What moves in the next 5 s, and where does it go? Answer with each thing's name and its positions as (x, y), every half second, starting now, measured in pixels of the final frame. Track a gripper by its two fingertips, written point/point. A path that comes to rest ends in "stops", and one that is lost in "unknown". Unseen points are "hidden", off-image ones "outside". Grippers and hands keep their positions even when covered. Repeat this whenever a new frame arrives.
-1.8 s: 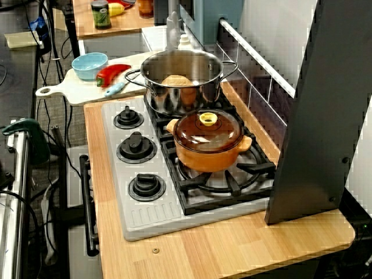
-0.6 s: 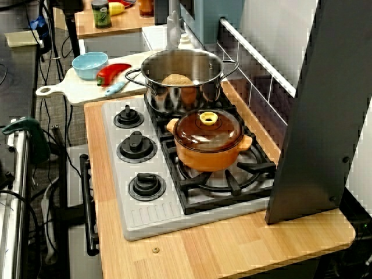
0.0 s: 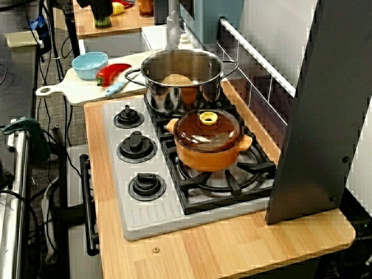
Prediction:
black robot gripper: (103, 17)/(84, 6) (110, 33)/(91, 21) (107, 46)/(90, 33) (102, 52)/(87, 39) (92, 56)/(83, 42) (85, 59)/(82, 44) (80, 63)/(84, 48) (80, 68)/(87, 53) (78, 72)/(88, 58) (77, 76)/(86, 61) (81, 79)/(86, 69)

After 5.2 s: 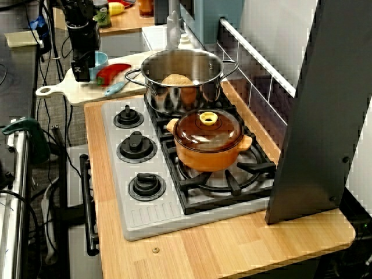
light blue bowl: (90, 66) (93, 62) (95, 57) hidden hidden hidden hidden hidden hidden hidden hidden
black robot gripper: (83, 81)/(86, 72) (90, 72)/(92, 65) (98, 60)/(100, 55) (100, 56)/(101, 51) (101, 57)/(100, 49) (102, 57)/(99, 47) (99, 54)/(95, 43) (94, 55)/(84, 43) (94, 56)/(81, 44) (96, 57)/(80, 46) (98, 57)/(80, 48)

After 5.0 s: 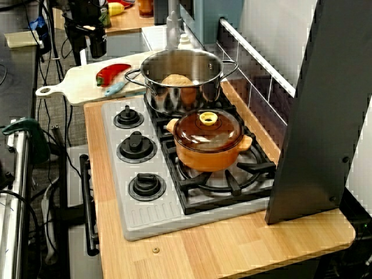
black robot gripper: (98, 57)/(80, 48) (104, 56)/(83, 50) (113, 61)/(91, 56) (115, 68)/(94, 61) (112, 70)/(92, 63) (111, 73)/(91, 66) (113, 76)/(92, 69) (113, 76)/(92, 70) (109, 75)/(97, 70) (109, 71)/(100, 68) (110, 70)/(99, 66)

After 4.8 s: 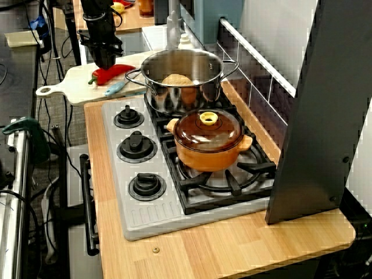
red chili pepper: (109, 74) (109, 74) (109, 74) (109, 74) (109, 74) (108, 74) (108, 74) (107, 70) (106, 62) (110, 57) (117, 51)
black robot gripper: (108, 69)/(102, 66) (113, 72)/(94, 66) (114, 74)/(93, 67) (115, 75)/(93, 68) (115, 77)/(94, 70) (114, 78)/(96, 71) (112, 78)/(99, 71) (111, 74)/(97, 67) (110, 66)/(97, 59) (114, 60)/(100, 54) (121, 54)/(106, 48)

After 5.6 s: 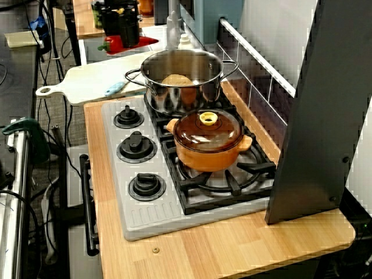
red chili pepper: (125, 44) (143, 41) (161, 38) (179, 39) (188, 38) (184, 72) hidden hidden hidden hidden hidden
black robot gripper: (131, 47)/(115, 41) (149, 44)/(132, 38) (167, 42)/(150, 36) (185, 42)/(168, 37) (194, 42)/(177, 37) (194, 43)/(172, 40) (189, 41)/(166, 38) (176, 35)/(153, 33) (162, 30)/(140, 27) (150, 28)/(130, 25) (141, 33)/(121, 28)

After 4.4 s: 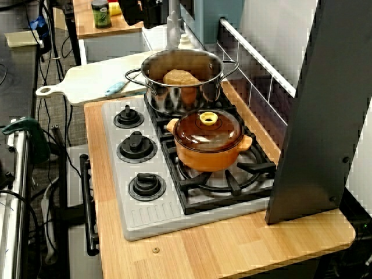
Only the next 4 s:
black robot gripper: (152, 27)/(131, 24) (142, 32)/(123, 27) (135, 38)/(117, 32) (132, 45)/(113, 38) (128, 52)/(109, 44) (124, 56)/(105, 48) (119, 61)/(102, 52) (116, 65)/(98, 56) (114, 70)/(96, 61)

